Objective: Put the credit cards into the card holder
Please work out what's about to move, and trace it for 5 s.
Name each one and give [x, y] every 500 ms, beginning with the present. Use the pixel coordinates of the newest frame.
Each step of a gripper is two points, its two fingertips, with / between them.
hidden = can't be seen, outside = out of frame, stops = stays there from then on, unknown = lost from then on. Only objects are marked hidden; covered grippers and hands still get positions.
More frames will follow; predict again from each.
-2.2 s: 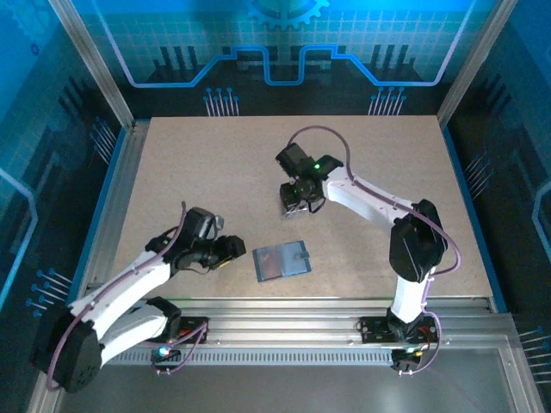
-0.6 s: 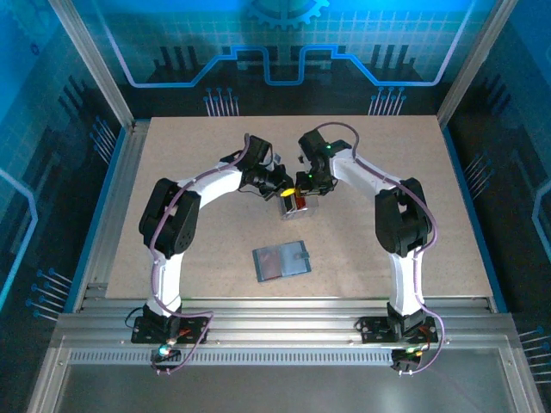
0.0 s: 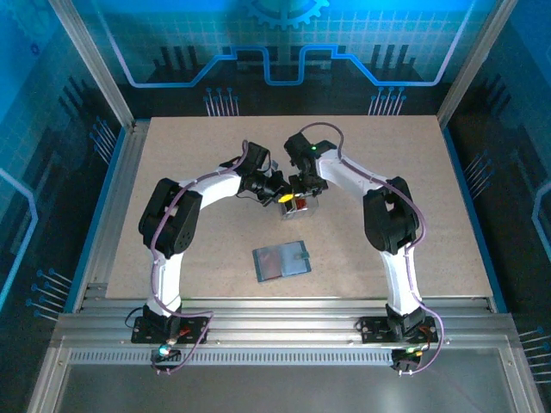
clear plastic card stand: [299, 203] [302, 202] [302, 202] [302, 202] [303, 202] [303, 202] [304, 202] [303, 202] [305, 203] [308, 204] [310, 205]
red credit card: [300, 200] [303, 199] [303, 199] [303, 199] [304, 199] [304, 199] [305, 198] [305, 197] [308, 198] [311, 200] [313, 200]
black credit card: [288, 201] [291, 201] [291, 201] [291, 201] [292, 201] [292, 201] [293, 201] [292, 202] [294, 202] [297, 203] [300, 204]
robot's left gripper: [291, 197]/[291, 196] [290, 200]/[291, 200] [290, 198]/[290, 198] [295, 191]/[295, 191] [292, 200]/[293, 199] [292, 202]/[292, 202] [293, 202]/[293, 202] [290, 199]/[291, 199] [295, 189]/[295, 188] [302, 188]/[302, 187] [305, 189]/[306, 188]
robot's right gripper: [301, 196]/[309, 194] [306, 189]/[308, 188] [307, 190]/[307, 190] [305, 190]/[314, 187] [302, 196]/[311, 193] [303, 195]/[308, 193] [306, 191]/[307, 191] [305, 189]/[305, 189] [308, 192]/[309, 191] [310, 195]/[313, 195] [314, 194]/[319, 194]

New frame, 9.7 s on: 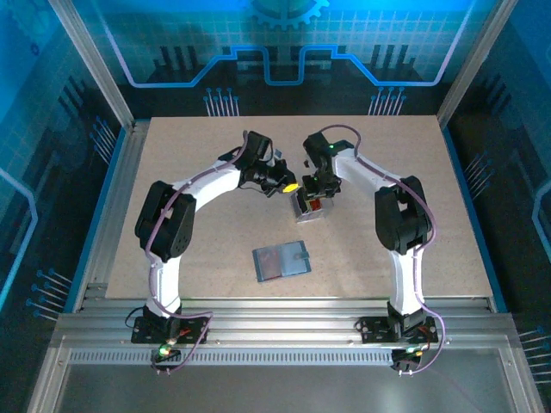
robot's left gripper: [296, 186]/[296, 185] [300, 200]/[300, 199] stops
robot's right gripper: [309, 199]/[319, 198] [311, 199]/[320, 197] [315, 198]/[321, 196] [317, 195]/[321, 194] [318, 194]/[322, 193] [321, 193]/[322, 192] [316, 193]/[325, 190] [316, 197]/[323, 194] [318, 195]/[326, 192] [321, 191]/[326, 190] [315, 194]/[325, 190]

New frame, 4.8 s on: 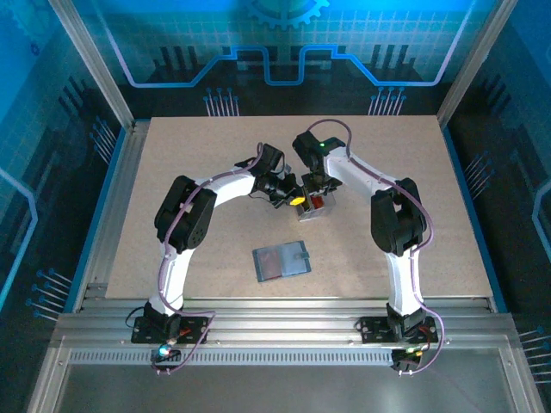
clear plastic card stand: [315, 204] [315, 204] [315, 204] [315, 204] [315, 204] [315, 204] [315, 204] [321, 203] [324, 204] stops
red credit card: [317, 199] [317, 199] [317, 199] [318, 199] [320, 199] [320, 198] [318, 198] [323, 198] [329, 199] [332, 201] [325, 201]
black credit card: [306, 201] [306, 201] [306, 201] [306, 201] [306, 201] [306, 201] [306, 201] [310, 200] [314, 202] stops
robot's left gripper: [302, 200]/[302, 200] [302, 200]/[302, 200] [302, 200]/[302, 200] [302, 200]/[302, 200] [302, 200]/[302, 200] [302, 200]/[302, 200] [302, 200]/[302, 200] [296, 198]/[296, 198] [314, 193]/[315, 193] [321, 198]/[321, 198] [311, 199]/[311, 199]
robot's right gripper: [319, 192]/[326, 190] [313, 195]/[324, 192] [313, 197]/[323, 195] [317, 195]/[324, 193] [319, 194]/[326, 192] [321, 192]/[327, 190] [318, 192]/[319, 191] [323, 192]/[324, 191] [329, 192]/[330, 192] [333, 196]/[334, 196] [325, 197]/[325, 197]

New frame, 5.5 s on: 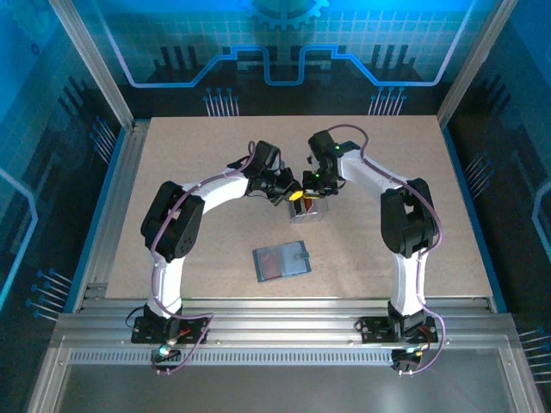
red credit card: [308, 202] [313, 201] [317, 200] [320, 199] [319, 199] stops
robot's left gripper: [301, 194]/[301, 193] [310, 198]/[310, 198] [316, 202]/[317, 202] [319, 201]/[319, 201] [320, 201]/[320, 201] [320, 201]/[320, 201] [319, 200]/[319, 200] [312, 195]/[312, 195] [305, 187]/[305, 187] [303, 195]/[303, 195] [302, 197]/[302, 197]
robot's right gripper: [308, 196]/[309, 196] [319, 194]/[319, 194] [320, 192]/[321, 192] [320, 190]/[324, 191] [320, 189]/[325, 190] [319, 189]/[325, 190] [320, 190]/[321, 190] [323, 195]/[323, 195] [316, 195]/[325, 195] stops

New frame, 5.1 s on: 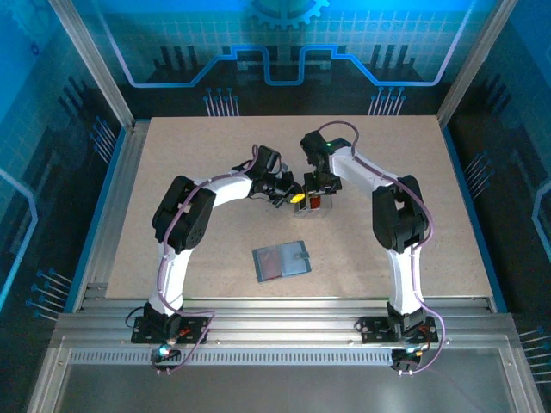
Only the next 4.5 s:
robot's left gripper: [302, 197]/[302, 197] [302, 197]/[302, 197] [302, 197]/[302, 197] [302, 197]/[302, 197] [302, 197]/[302, 197] [302, 197]/[302, 197] [302, 197]/[302, 197] [302, 189]/[302, 188] [300, 191]/[300, 191] [278, 230]/[279, 230]
robot's right gripper: [314, 195]/[324, 194] [318, 194]/[326, 193] [321, 191]/[323, 191] [319, 189]/[320, 189] [317, 188]/[318, 188] [321, 193]/[322, 193] [321, 189]/[321, 189] [320, 186]/[320, 186] [318, 188]/[318, 188] [302, 210]/[303, 210]

